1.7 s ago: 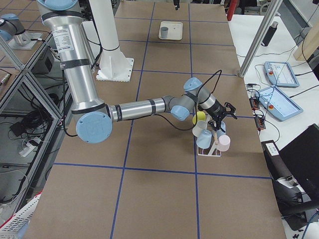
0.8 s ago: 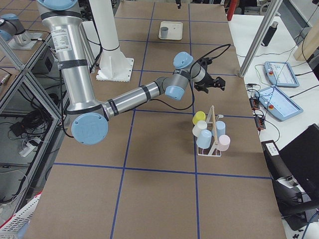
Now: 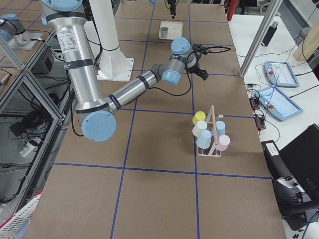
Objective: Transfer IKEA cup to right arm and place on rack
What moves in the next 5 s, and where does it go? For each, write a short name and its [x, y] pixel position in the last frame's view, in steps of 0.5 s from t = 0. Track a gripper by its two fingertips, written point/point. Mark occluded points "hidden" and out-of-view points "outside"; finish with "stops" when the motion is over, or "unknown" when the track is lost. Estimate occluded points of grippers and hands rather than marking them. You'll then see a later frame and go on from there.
grey cup: [164, 32] [164, 32] [164, 32] [165, 32] [166, 32] [167, 30] [170, 24] [173, 18] [178, 13] stops
robot's left gripper: [175, 15]/[174, 18] [170, 22]/[169, 25] [168, 25]/[167, 27] [166, 27]/[165, 29] [165, 28]/[165, 28] [168, 25]/[168, 25] [170, 18]/[170, 18] [175, 15]/[175, 15] [176, 12]/[176, 12] [176, 12]/[176, 11] [174, 14]/[174, 14]
robot's right gripper: [192, 73]/[204, 79] [191, 72]/[203, 78] [191, 72]/[203, 78] [191, 72]/[202, 78] [190, 73]/[202, 78] [190, 72]/[202, 78] [187, 69]/[199, 74] [182, 63]/[194, 68] [178, 52]/[190, 54] [172, 41]/[184, 43] [167, 33]/[178, 34]

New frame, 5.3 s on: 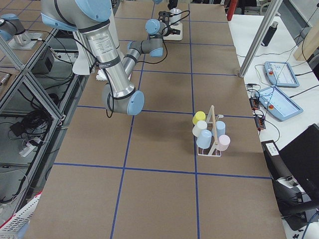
grey cup: [176, 15] [176, 16] [175, 16] [175, 17] [175, 17] [175, 18] [175, 18] [175, 18] [175, 18] [183, 24] [191, 31]
robot's left gripper: [174, 15]/[174, 15] [173, 17]/[173, 16] [173, 16]/[173, 16] [173, 17]/[174, 17] [174, 17]/[174, 17] [175, 17]/[175, 17] [174, 18]/[175, 18] [174, 17]/[174, 17] [173, 18]/[176, 14] [175, 16]/[180, 10] [179, 15]/[181, 13]
robot's right gripper: [166, 31]/[178, 32] [166, 28]/[178, 28] [167, 26]/[179, 26] [168, 25]/[180, 25] [169, 26]/[180, 25] [169, 25]/[180, 24] [169, 25]/[180, 24] [170, 24]/[179, 23] [171, 25]/[179, 24] [176, 28]/[184, 27] [186, 36]/[195, 35]

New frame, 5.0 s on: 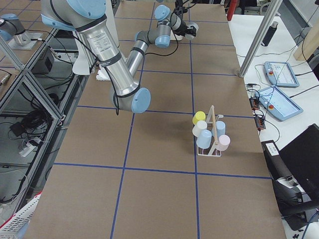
grey cup: [191, 31] [201, 42] [210, 52] [219, 65] [227, 80] [230, 93] [229, 103] [229, 113] [227, 114] stops
robot's right gripper: [187, 36]/[195, 35] [197, 47]/[206, 45] [207, 59]/[217, 54] [218, 69]/[227, 63] [226, 83]/[235, 76] [230, 100]/[238, 93] [228, 112]/[235, 106] [227, 116]/[235, 110] [225, 118]/[233, 111] [224, 118]/[232, 112] [223, 118]/[230, 112]

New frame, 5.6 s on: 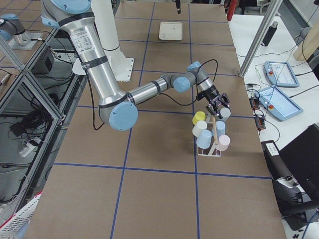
robot's left gripper: [180, 12]/[179, 13] [180, 12]/[179, 13] [180, 12]/[179, 13] [181, 11]/[180, 12] [182, 6]/[181, 8] [182, 3]/[180, 6] [181, 2]/[180, 5] outside outside stops
robot's right gripper: [222, 118]/[229, 112] [220, 117]/[230, 109] [223, 110]/[233, 101] [220, 98]/[234, 90] [212, 74]/[226, 74] [207, 58]/[216, 63] [201, 60]/[209, 66] [205, 67]/[215, 72] [206, 78]/[217, 84] [202, 98]/[213, 107] [186, 126]/[194, 140]

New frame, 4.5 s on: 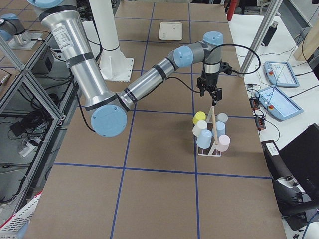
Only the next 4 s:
robot's right gripper: [202, 96]/[213, 105] [188, 124]/[196, 138] [168, 146]/[172, 162] [164, 150]/[168, 167] [164, 151]/[168, 168] [165, 151]/[169, 167] stops

